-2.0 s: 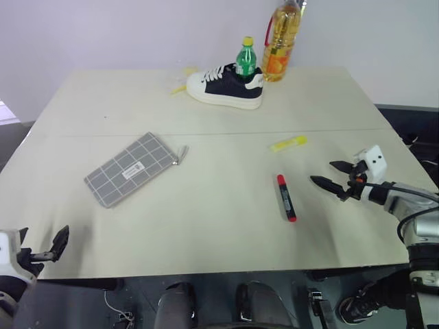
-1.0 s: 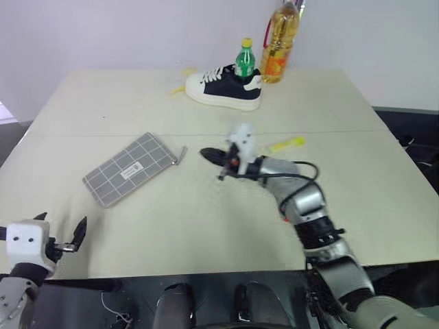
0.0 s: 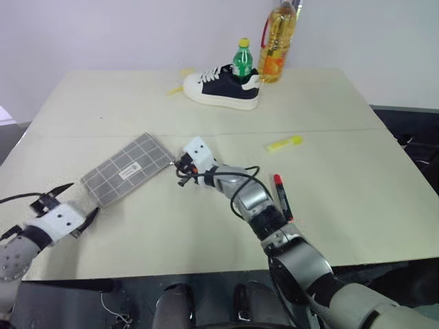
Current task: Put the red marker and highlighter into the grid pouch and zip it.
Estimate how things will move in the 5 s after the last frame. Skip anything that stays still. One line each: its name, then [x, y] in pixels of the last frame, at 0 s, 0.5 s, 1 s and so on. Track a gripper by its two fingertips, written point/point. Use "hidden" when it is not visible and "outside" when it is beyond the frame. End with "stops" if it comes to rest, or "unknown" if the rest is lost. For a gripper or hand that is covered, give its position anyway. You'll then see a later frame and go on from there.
gray grid pouch: [129, 170] [130, 167] [148, 171] [168, 177] [173, 174] [184, 165] [214, 147] [214, 149] [206, 149] [210, 149] [213, 148]
red-capped marker: [285, 198] [285, 198] [285, 198] [285, 198] [285, 198] [285, 198] [285, 198] [285, 198] [284, 194] [278, 176] [272, 158]
left gripper: [74, 183]/[99, 207] [102, 183]/[108, 197] [127, 188]/[127, 195] [142, 194]/[145, 199] [144, 192]/[149, 196] [164, 184]/[168, 190] [194, 165]/[198, 169] [192, 164]/[196, 169] [181, 165]/[185, 170] [185, 164]/[188, 169] [188, 163]/[191, 168]
right gripper: [174, 163]/[180, 156] [185, 165]/[194, 154] [197, 167]/[210, 150] [207, 168]/[219, 151] [208, 166]/[215, 160] [209, 163]/[211, 160] [199, 171]/[202, 167] [211, 185]/[224, 161] [270, 160]/[289, 140] [270, 158]/[282, 144] [270, 155]/[275, 148]

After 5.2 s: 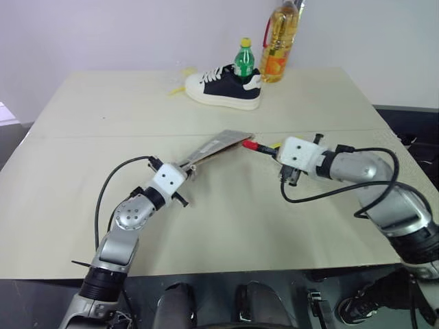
gray grid pouch: [215, 148] [221, 151] [225, 157] [229, 162] [215, 155] [205, 149] [205, 149] [205, 149] [205, 149] [207, 151] [208, 153]
red-capped marker: [270, 151] [265, 155] [254, 159] [237, 165] hidden hidden hidden hidden hidden hidden hidden
yellow highlighter: [286, 143] [286, 143] [286, 143] [286, 143] [286, 143] [286, 143] hidden [265, 90] [249, 125] [237, 150] [236, 154]
left gripper: [189, 162]/[193, 168] [192, 165]/[196, 171] [198, 170]/[201, 176] [203, 173]/[206, 179] [189, 166]/[192, 171] [179, 161]/[183, 166] [180, 162]/[184, 167] [179, 162]/[183, 168] [178, 162]/[182, 167] [180, 163]/[184, 168] [183, 165]/[187, 171]
right gripper: [270, 154]/[272, 150] [264, 156]/[266, 153] [250, 159]/[252, 155] [233, 169]/[236, 156] [245, 145]/[258, 124] [260, 134]/[279, 123] [269, 143]/[279, 138] [271, 124]/[276, 121] [259, 138]/[263, 130] [252, 157]/[255, 146] [252, 158]/[254, 147]

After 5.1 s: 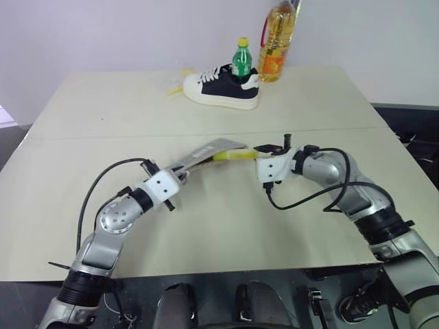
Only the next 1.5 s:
gray grid pouch: [209, 154] [219, 157] [224, 141] [229, 130]
yellow highlighter: [236, 155] [229, 162] hidden hidden
left gripper: [184, 166]/[187, 172] [194, 170]/[197, 175] [198, 157]/[201, 161] [201, 151]/[204, 155]
right gripper: [252, 158]/[254, 147] [236, 170]/[235, 144] [227, 168]/[237, 140] [209, 165]/[218, 153]

